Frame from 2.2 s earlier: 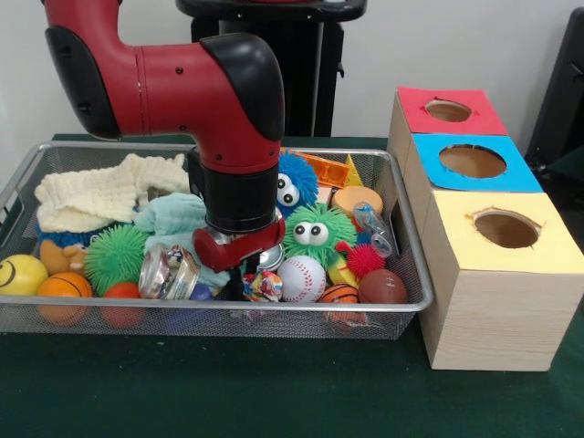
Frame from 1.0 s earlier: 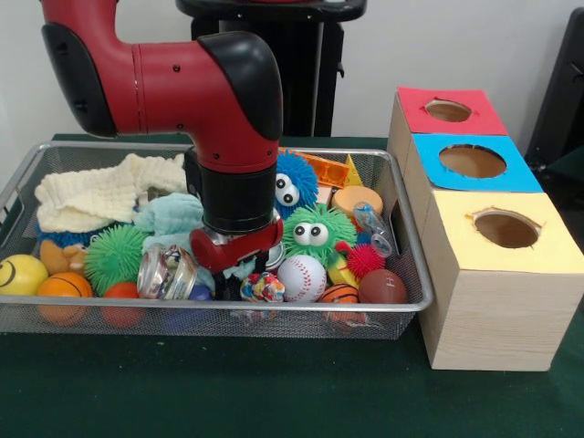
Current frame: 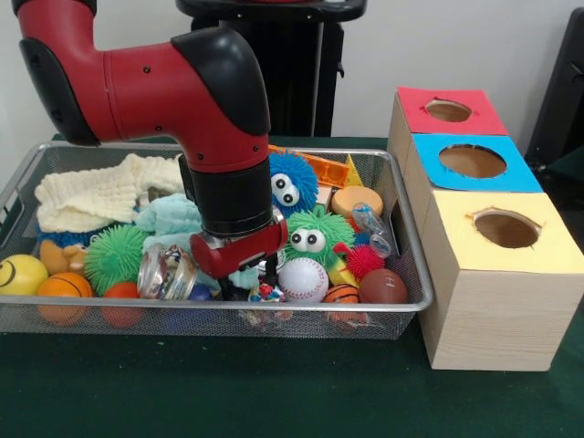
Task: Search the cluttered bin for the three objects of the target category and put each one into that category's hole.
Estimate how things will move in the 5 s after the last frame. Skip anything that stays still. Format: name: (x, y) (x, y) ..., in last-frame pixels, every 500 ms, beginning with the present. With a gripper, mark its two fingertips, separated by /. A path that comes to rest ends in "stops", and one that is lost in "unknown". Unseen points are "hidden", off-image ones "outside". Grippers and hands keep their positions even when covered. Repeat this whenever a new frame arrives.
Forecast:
multicolored crumpled wrapper: (266, 305) (269, 306) (274, 305) (282, 304) (293, 267) (306, 205) (406, 175) (507, 170) (513, 173) (480, 187) (469, 205)
gripper: (267, 305)/(240, 320) (275, 306)/(247, 321) (283, 306)/(261, 318) (283, 309)/(281, 310) (286, 287)/(284, 288) (302, 208)/(301, 208) (407, 177)/(406, 178) (504, 171)/(503, 172) (513, 175)/(512, 176) (465, 187)/(464, 188) (465, 207)/(464, 207)

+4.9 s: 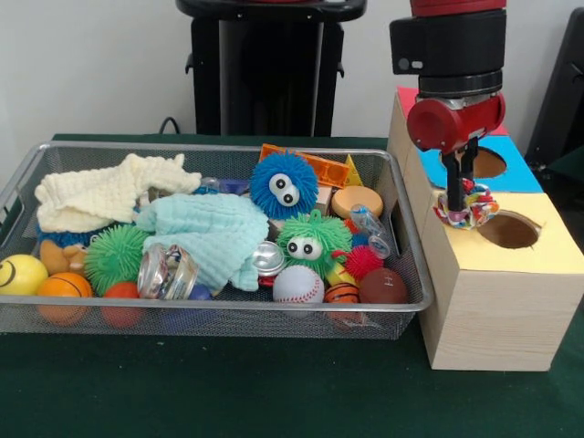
multicolored crumpled wrapper: (466, 204) (476, 206) (481, 208) (484, 212) (488, 217) (495, 218) (506, 221) (520, 220) (523, 220) (510, 227) (510, 227)
gripper: (462, 206)/(461, 207) (472, 208)/(471, 208) (477, 209)/(476, 210) (480, 212)/(478, 213) (482, 217)/(481, 218) (487, 219)/(485, 220) (500, 222)/(498, 223) (518, 221)/(517, 222) (522, 207)/(500, 223) (518, 191)/(497, 209) (527, 185)/(508, 202)

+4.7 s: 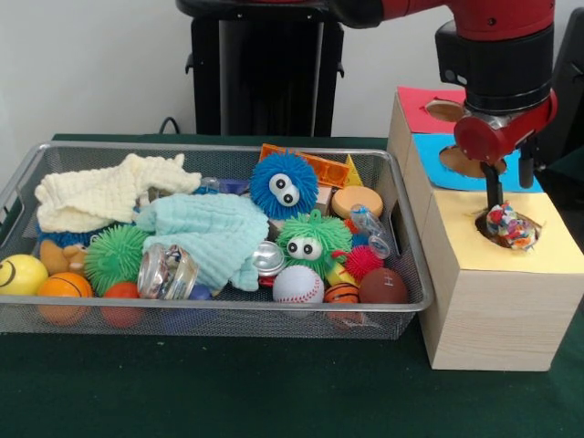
gripper: (522, 190)/(502, 208) (523, 180)/(503, 196) (501, 157)/(483, 171) (500, 150)/(481, 164) (499, 164)/(480, 175) (490, 178)/(490, 178) (501, 187)/(501, 187) (507, 196)/(507, 196) (500, 207)/(500, 207) (501, 214)/(501, 214) (501, 223)/(501, 223)

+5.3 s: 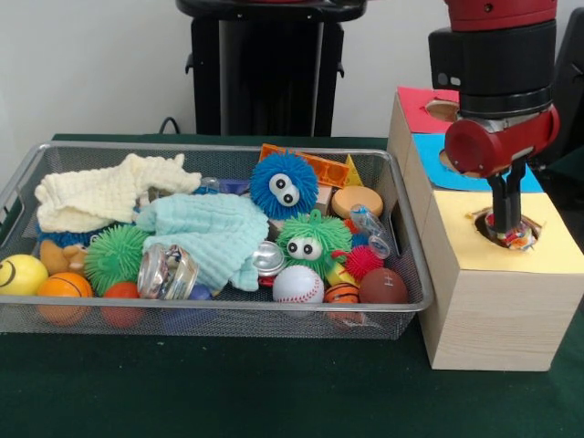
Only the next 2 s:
gripper: (506, 228)/(506, 228) (507, 238)/(507, 238) (501, 243)/(501, 243) (500, 242)/(500, 242) (509, 227)/(509, 227)

